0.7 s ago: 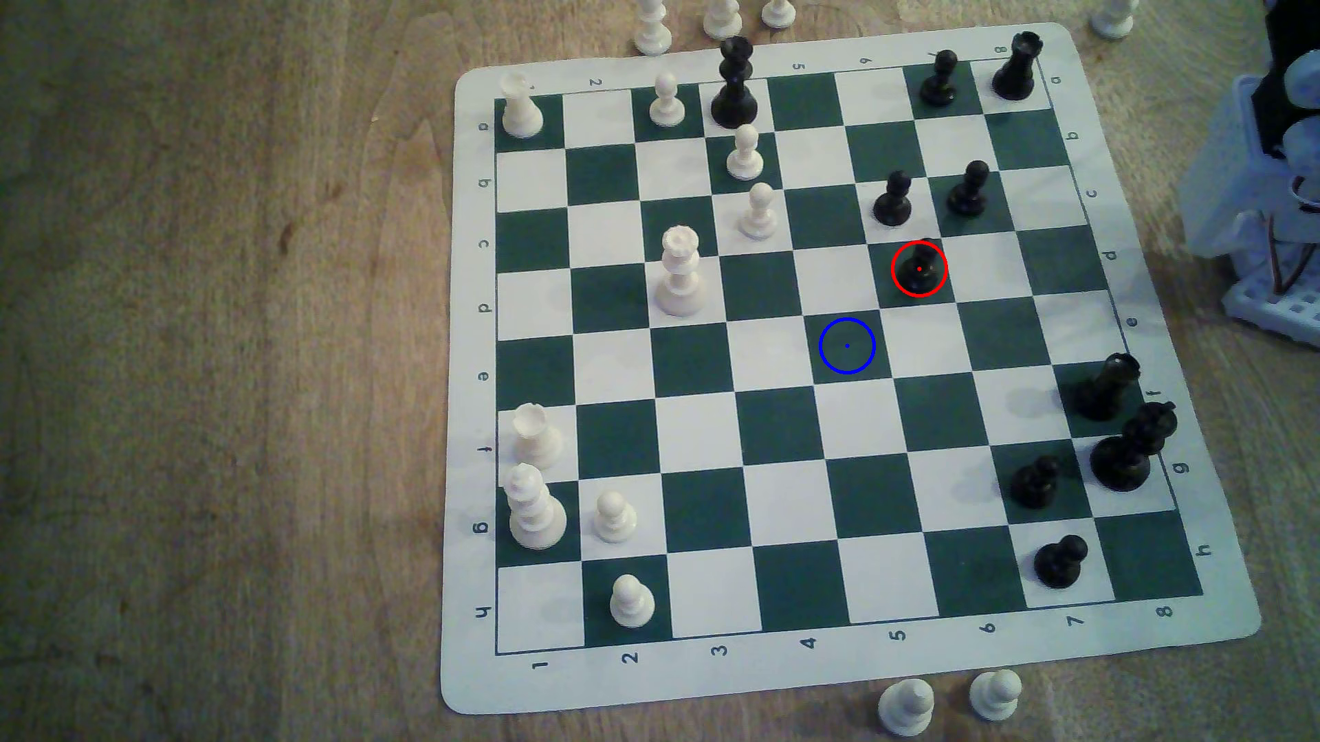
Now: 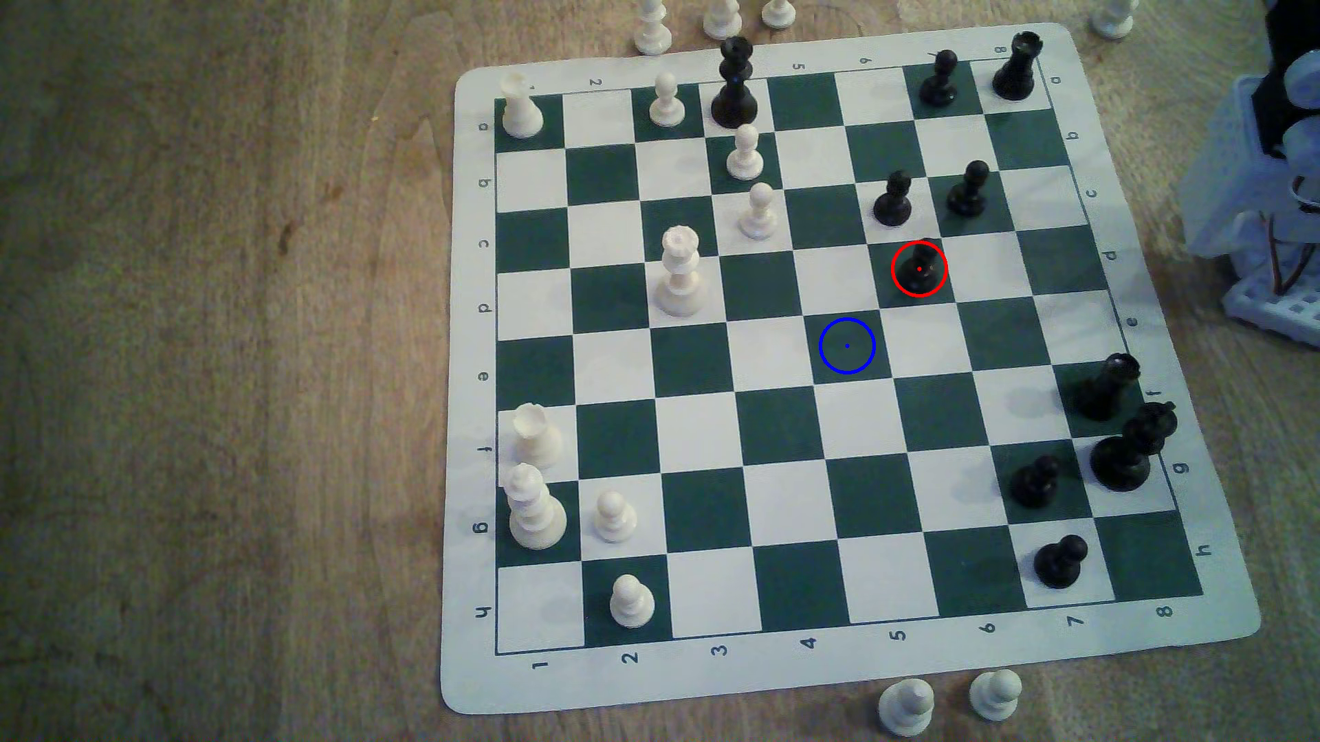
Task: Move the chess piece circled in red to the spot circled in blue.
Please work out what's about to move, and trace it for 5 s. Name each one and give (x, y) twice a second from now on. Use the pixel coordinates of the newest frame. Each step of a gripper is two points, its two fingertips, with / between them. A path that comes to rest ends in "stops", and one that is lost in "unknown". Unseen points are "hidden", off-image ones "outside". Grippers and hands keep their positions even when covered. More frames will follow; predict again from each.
gripper: outside outside outside (924, 100)/(923, 96) (1029, 248)/(1023, 234) (993, 273)/(987, 253) (971, 280)/(963, 246) (927, 271)/(920, 229) (910, 281)/(904, 248) (910, 285)/(909, 273) (907, 281)/(905, 270)

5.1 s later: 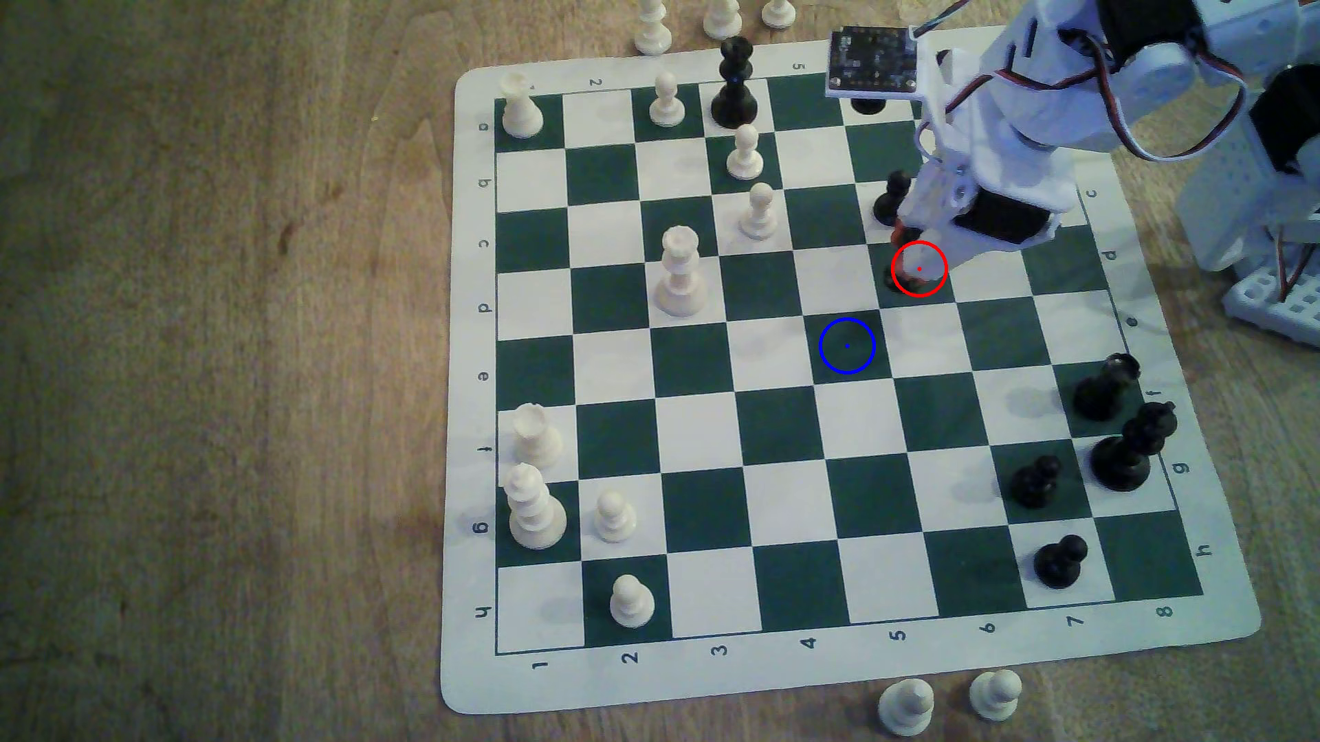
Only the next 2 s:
black chess pawn: (907, 264) (880, 292) (853, 320) (849, 334) (850, 339)
gripper: (898, 288)/(896, 277) (867, 368)/(864, 357) (848, 347)/(845, 335) (860, 356)/(857, 345) (856, 359)/(851, 344)

